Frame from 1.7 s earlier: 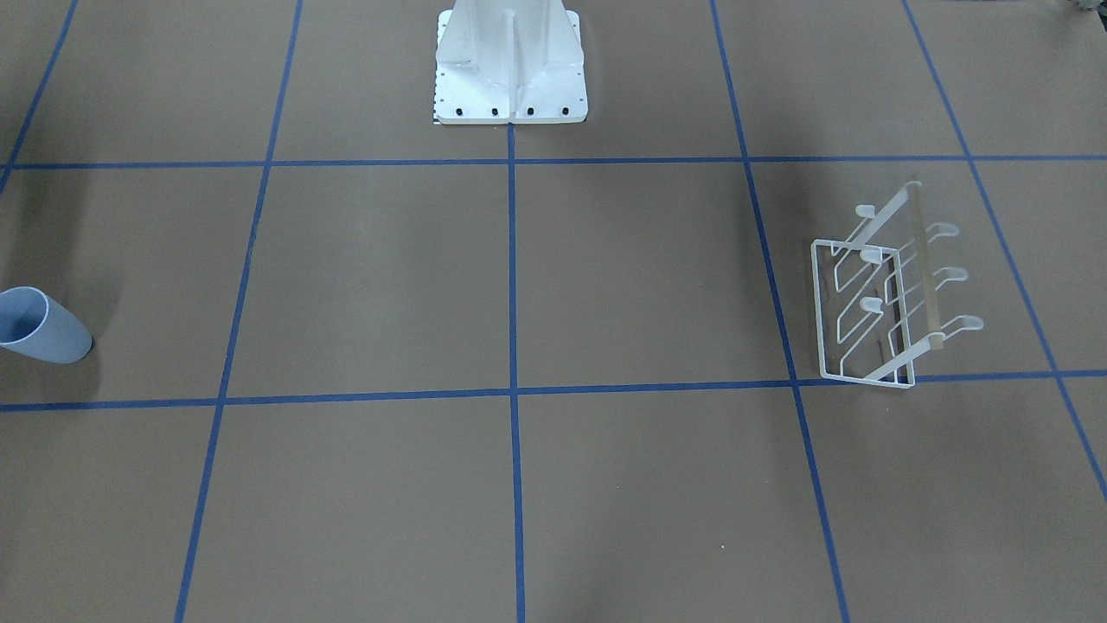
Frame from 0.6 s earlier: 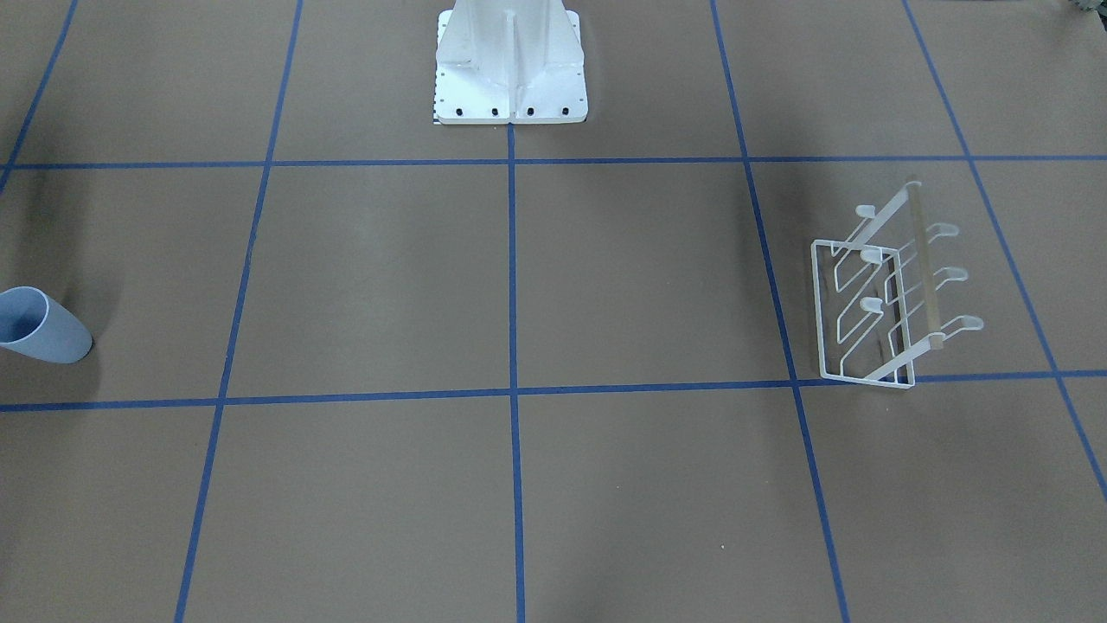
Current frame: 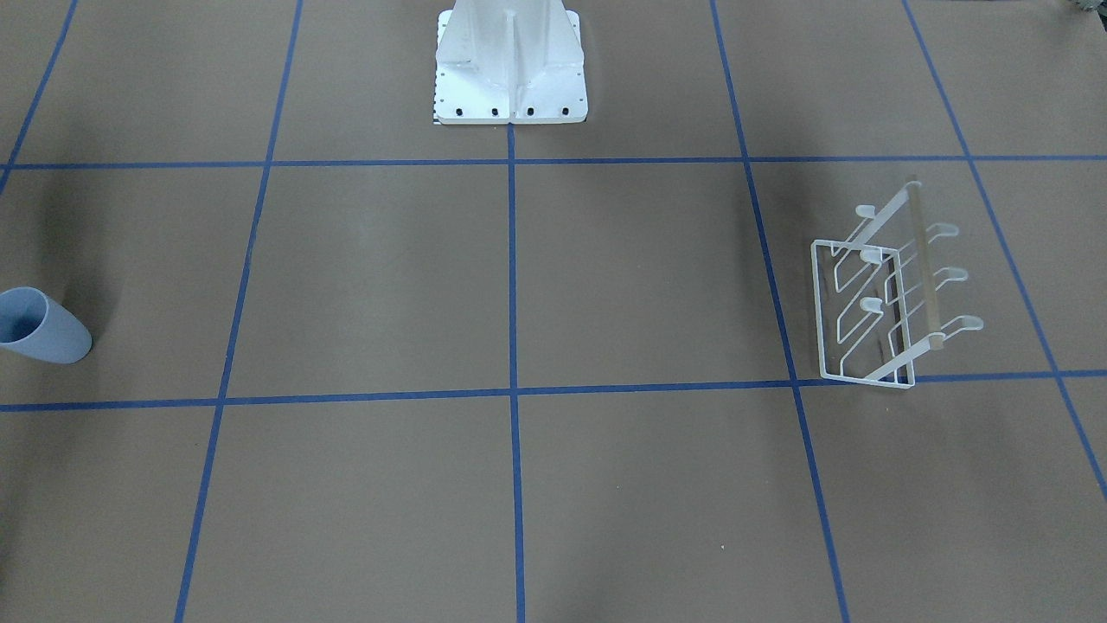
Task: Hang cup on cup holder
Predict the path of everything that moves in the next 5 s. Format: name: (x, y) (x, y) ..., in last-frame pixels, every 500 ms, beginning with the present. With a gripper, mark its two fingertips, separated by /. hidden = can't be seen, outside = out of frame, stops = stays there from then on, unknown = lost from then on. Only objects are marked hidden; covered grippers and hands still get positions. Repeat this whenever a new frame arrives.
light blue cup: (45, 325) (45, 325) (45, 325) (48, 325) (53, 324) (102, 312) (159, 299) (217, 282) (296, 215) (375, 148) (452, 83)
left gripper: outside (9, 287)/(2, 294) (13, 301)/(5, 308) (17, 316)/(9, 323) (20, 324)/(12, 333) (64, 310)/(53, 321) (114, 293)/(102, 305) (167, 272)/(154, 287) (253, 212)/(247, 233) (338, 152)/(339, 179) (421, 93)/(429, 126)

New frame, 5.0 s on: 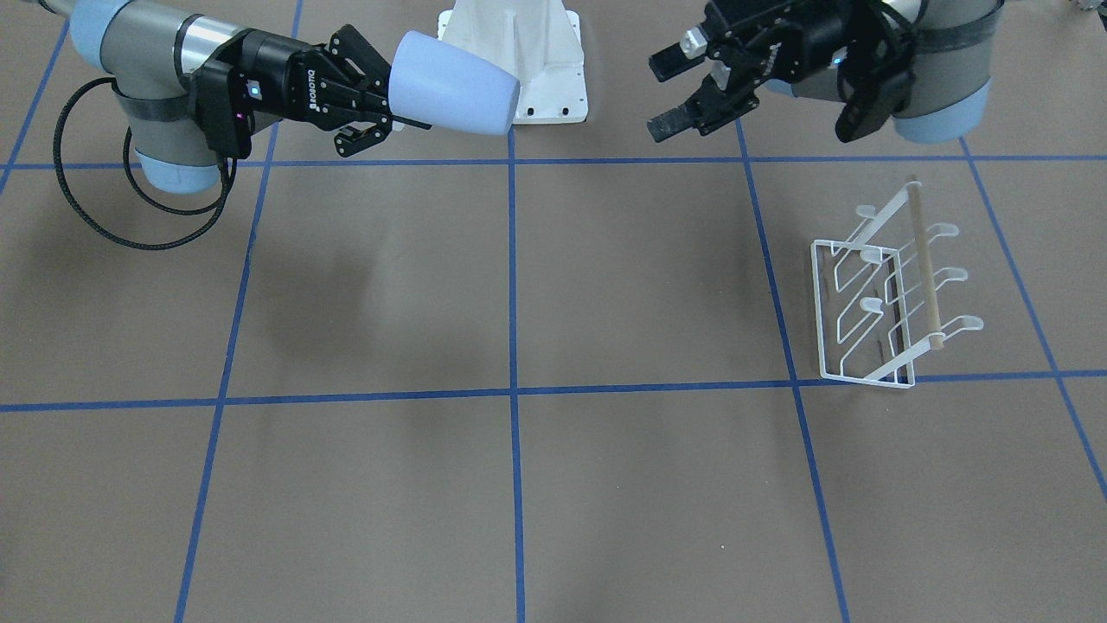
light blue cup: (451, 83) (463, 66) (475, 50) (483, 38) (486, 31) (490, 24) (513, 40) (536, 56) (592, 87) (678, 132) (764, 176)
left gripper: (420, 93)/(429, 126) (431, 77)/(441, 110) (441, 60)/(453, 93) (449, 45)/(462, 83) (455, 31)/(468, 81) (460, 18)/(473, 79) (428, 48)/(432, 120) (397, 77)/(390, 162) (320, 138)/(309, 218) (201, 226)/(192, 287) (81, 314)/(75, 357)
right gripper: (654, 67)/(652, 130) (611, 53)/(615, 112) (569, 38)/(577, 94) (542, 26)/(558, 77) (529, 16)/(556, 62) (518, 7)/(554, 47) (542, 20)/(579, 60) (566, 32)/(604, 73) (614, 60)/(660, 95) (684, 103)/(744, 123) (754, 145)/(829, 152)

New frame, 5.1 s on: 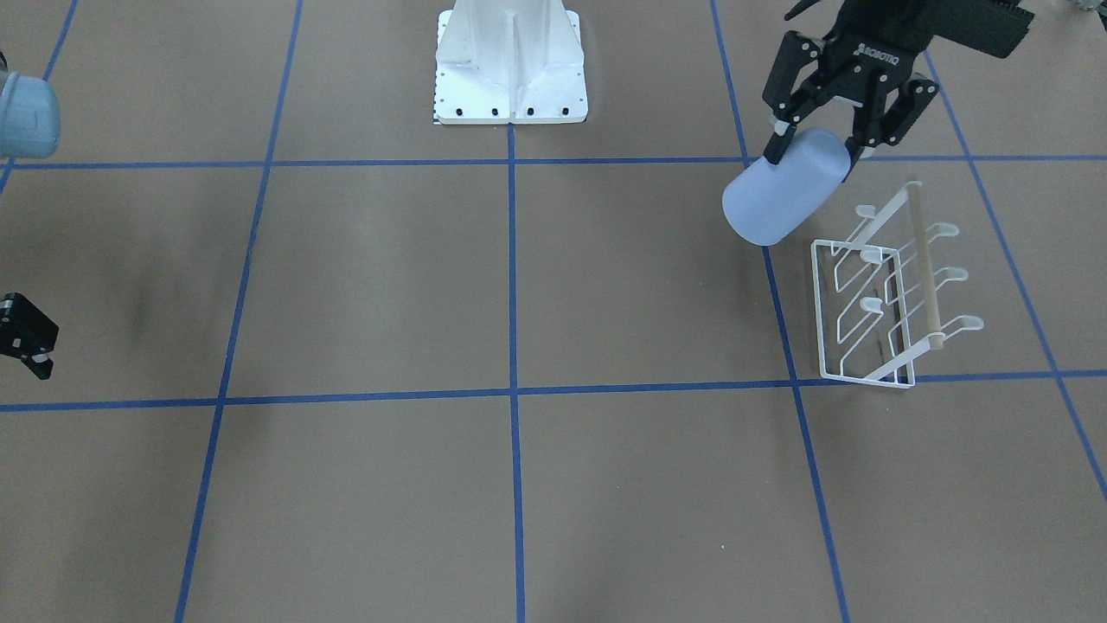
light blue cup: (785, 187) (871, 220) (911, 268) (914, 287) (907, 298) (889, 302) (872, 310) (857, 319) stops
left gripper: (52, 336)/(47, 374) (28, 320)/(26, 350) (20, 314)/(20, 345) (19, 313)/(19, 344) (19, 313)/(19, 343) (19, 315)/(19, 344) outside outside outside outside outside
right gripper: (771, 156)/(849, 159) (850, 195)/(930, 200) (889, 248)/(967, 253) (891, 270)/(967, 275) (885, 283)/(958, 289) (868, 290)/(938, 297) (893, 287)/(969, 296) (934, 283)/(1019, 291) outside outside outside

